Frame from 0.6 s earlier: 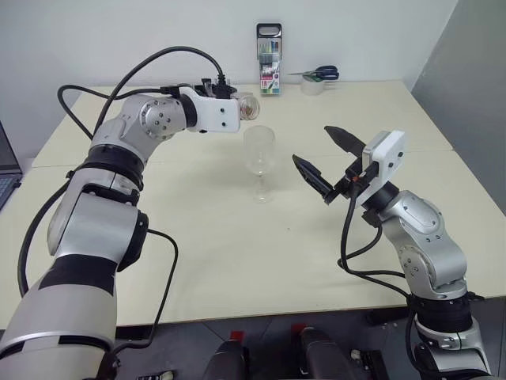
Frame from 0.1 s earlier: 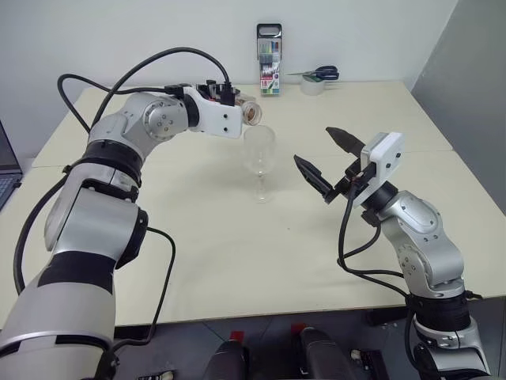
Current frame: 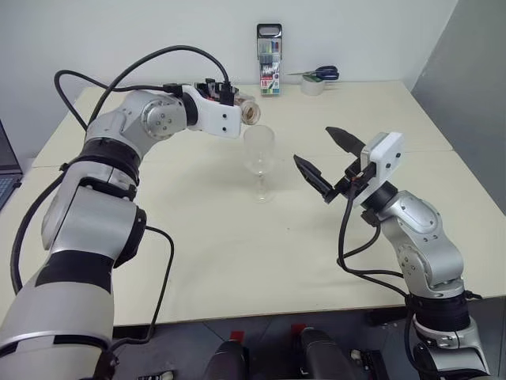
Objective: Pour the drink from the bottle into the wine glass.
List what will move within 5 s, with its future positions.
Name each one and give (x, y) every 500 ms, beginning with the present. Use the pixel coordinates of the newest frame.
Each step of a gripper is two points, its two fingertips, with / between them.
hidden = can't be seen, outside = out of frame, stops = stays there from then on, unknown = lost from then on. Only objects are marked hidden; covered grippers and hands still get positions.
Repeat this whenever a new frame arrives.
clear plastic drink bottle: (216, 98) (215, 92) (215, 85) (214, 83) (213, 82) (210, 86) (198, 98) (154, 129) (143, 166) (146, 171) (147, 172)
left gripper: (210, 80)/(203, 108) (211, 75)/(200, 102) (212, 70)/(197, 95) (211, 68)/(196, 92) (210, 67)/(195, 92) (204, 69)/(197, 98) (185, 80)/(194, 109) (138, 123)/(162, 128) (126, 165)/(156, 159) (127, 172)/(160, 166) (116, 187)/(168, 182)
right gripper: (293, 154)/(326, 127) (293, 155)/(325, 128) (292, 156)/(324, 128) (292, 157)/(323, 129) (292, 158)/(323, 130) (292, 159)/(323, 133) (292, 169)/(320, 142) (283, 213)/(302, 176) (278, 225)/(294, 186) (277, 216)/(295, 180) (287, 221)/(309, 193)

